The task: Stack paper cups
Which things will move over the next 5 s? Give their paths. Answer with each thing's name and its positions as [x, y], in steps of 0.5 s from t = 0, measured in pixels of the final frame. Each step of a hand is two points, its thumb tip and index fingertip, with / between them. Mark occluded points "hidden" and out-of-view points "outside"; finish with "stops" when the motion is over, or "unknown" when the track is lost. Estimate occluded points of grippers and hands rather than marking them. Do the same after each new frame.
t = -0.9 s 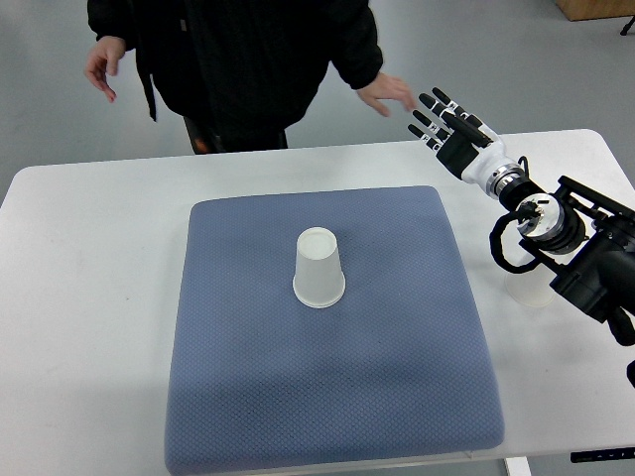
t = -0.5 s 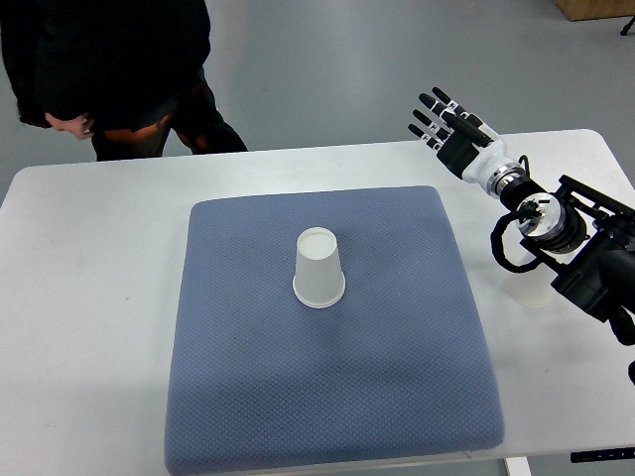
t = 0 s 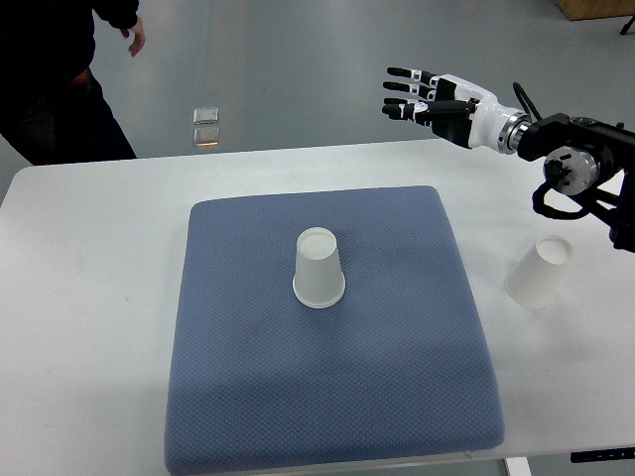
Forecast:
white paper cup: [539, 273] [539, 273] [539, 273] [539, 273] [539, 273] [539, 273] [539, 273] [539, 275] [549, 227] [567, 145] [498, 130]
five-fingered robot hand: [417, 114]/[388, 70] [471, 199]/[421, 161] [545, 188]/[483, 145] [581, 197]/[525, 151] [576, 244]/[536, 198] [567, 269]/[532, 222] [558, 279]/[527, 239] [553, 282]/[527, 250] [568, 230]/[536, 202] [593, 144]/[551, 119] [523, 129]/[477, 106]
human hand on the right: [126, 37]/[132, 55] [54, 3]/[63, 12] outside outside outside outside outside outside outside outside outside

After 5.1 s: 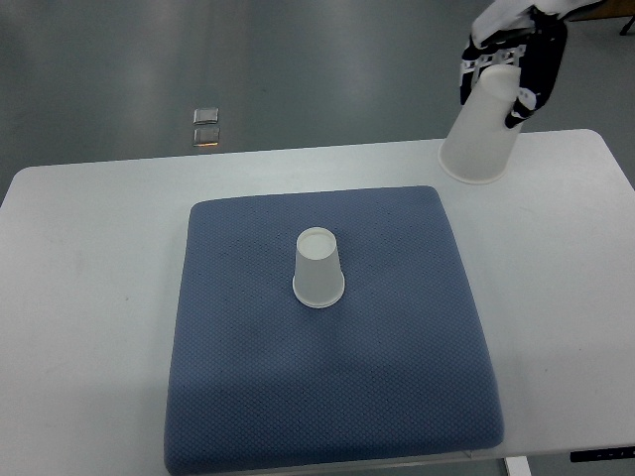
white paper cup: [484, 127] [355, 167] [321, 193] [321, 205] [320, 217] [319, 224] [319, 233] [321, 249] [319, 265] stops
five-fingered robot hand: [509, 126]/[462, 103] [372, 166]/[330, 145] [336, 192]/[298, 171] [336, 206]/[301, 184] [336, 218]/[302, 195] [336, 225]/[302, 201] [336, 234]/[304, 209] [340, 250]/[309, 221] [335, 252]/[299, 212] [298, 210]/[259, 164] [351, 92]/[340, 41]

